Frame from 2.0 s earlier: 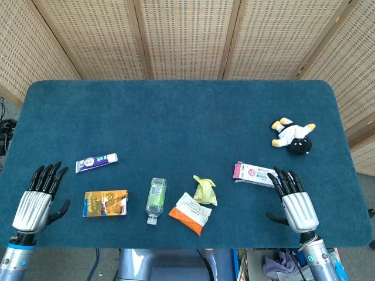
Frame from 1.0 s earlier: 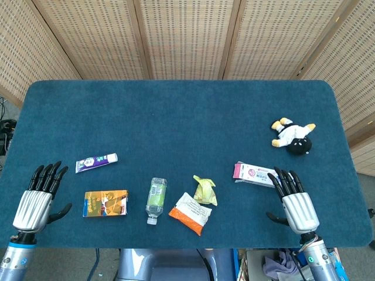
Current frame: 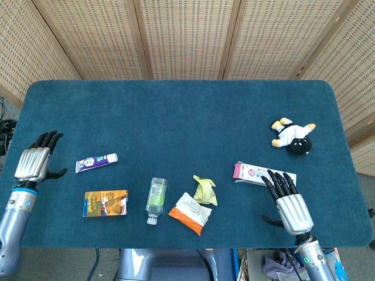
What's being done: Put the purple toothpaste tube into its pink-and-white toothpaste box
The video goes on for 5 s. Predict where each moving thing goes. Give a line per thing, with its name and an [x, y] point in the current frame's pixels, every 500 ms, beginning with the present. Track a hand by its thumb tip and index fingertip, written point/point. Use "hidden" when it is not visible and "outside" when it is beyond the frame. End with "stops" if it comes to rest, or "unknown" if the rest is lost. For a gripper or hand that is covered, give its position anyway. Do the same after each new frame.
purple toothpaste tube: [97, 163] [97, 163] [97, 163] [97, 163] [97, 163] [96, 164] [96, 165] [96, 165] [98, 157] [101, 147] [102, 147]
left robot hand: [66, 170]/[63, 135] [75, 168]/[75, 143] [80, 169]/[81, 147] [88, 170]/[90, 148] [92, 172]/[94, 153] [93, 174]/[95, 156] [88, 176]/[90, 158] [83, 175]/[84, 160] [85, 163]/[86, 152] [89, 154]/[87, 144] [90, 153]/[86, 144]
right robot hand: [262, 216]/[262, 177] [264, 215]/[264, 175] [265, 214]/[266, 174] [265, 213]/[267, 174] [266, 213]/[267, 174] [266, 213]/[268, 173] [266, 213]/[269, 173] [266, 214]/[268, 174] [266, 213]/[268, 174] [265, 212]/[267, 173] [261, 205]/[263, 165]

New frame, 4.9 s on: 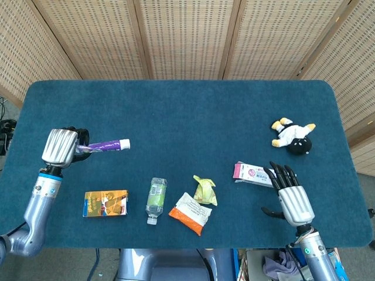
purple toothpaste tube: [102, 147] [103, 147] [102, 148] [105, 151] [105, 151] [123, 159] [145, 172] [144, 167] [148, 168] [156, 169] [159, 169]
pink-and-white toothpaste box: [265, 176] [265, 176] [265, 176] [265, 176] [263, 177] [245, 170] [229, 168] [225, 169] [222, 170] [219, 172] [217, 173]
left robot hand: [90, 153]/[86, 144] [91, 154]/[88, 145] [90, 154]/[87, 145] [93, 157]/[90, 148] [93, 157]/[90, 148] [109, 164]/[107, 154] [129, 176]/[128, 166] [128, 172]/[127, 162] [132, 172]/[131, 162] [141, 173]/[139, 163] [144, 172]/[143, 163]
right robot hand: [262, 208]/[264, 168] [259, 191]/[259, 151] [261, 191]/[262, 156] [262, 190]/[264, 164] [260, 187]/[264, 167] [241, 180]/[246, 159] [226, 179]/[229, 157] [222, 180]/[225, 158] [219, 181]/[221, 159] [216, 183]/[219, 161] [214, 184]/[217, 162]

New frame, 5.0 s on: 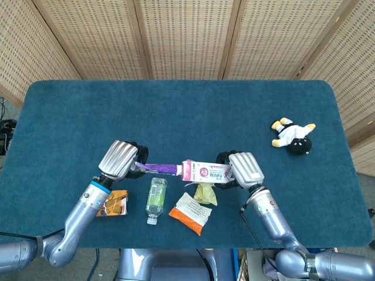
purple toothpaste tube: [159, 169] [165, 172] [170, 174] [178, 176] [188, 177] [193, 175] [197, 167] [204, 159] [217, 144] [233, 142] hidden
pink-and-white toothpaste box: [217, 173] [216, 174] [214, 175] [212, 176] [211, 175] [213, 174] [218, 172] [225, 169] [238, 162] [250, 157] [257, 157]
left robot hand: [144, 172]/[143, 163] [148, 175]/[148, 166] [154, 178]/[153, 169] [162, 181]/[161, 171] [171, 183]/[172, 172] [172, 182]/[178, 163] [171, 174]/[181, 153] [172, 168]/[185, 147] [163, 163]/[175, 141] [148, 159]/[158, 136] [137, 156]/[145, 133]
right robot hand: [214, 184]/[217, 162] [213, 186]/[215, 163] [212, 186]/[214, 164] [210, 187]/[212, 165] [209, 187]/[210, 164] [210, 186]/[213, 163] [215, 184]/[221, 161] [222, 181]/[230, 158] [234, 174]/[244, 152] [247, 170]/[257, 148] [253, 169]/[264, 147]

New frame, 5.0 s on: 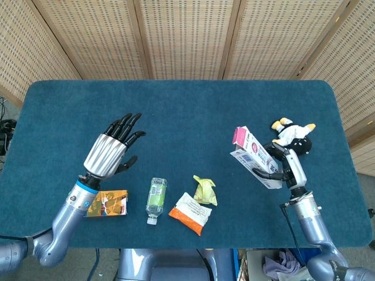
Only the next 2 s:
pink-and-white toothpaste box: [257, 157] [274, 168] [289, 187] [288, 192] [287, 194]
left robot hand: [137, 156]/[145, 133] [111, 162]/[120, 131] [90, 179]/[94, 144] [83, 182]/[83, 147] [71, 191]/[68, 156]
right robot hand: [253, 169]/[264, 147] [271, 180]/[279, 160] [288, 197]/[296, 178] [286, 201]/[295, 169] [289, 201]/[298, 163]

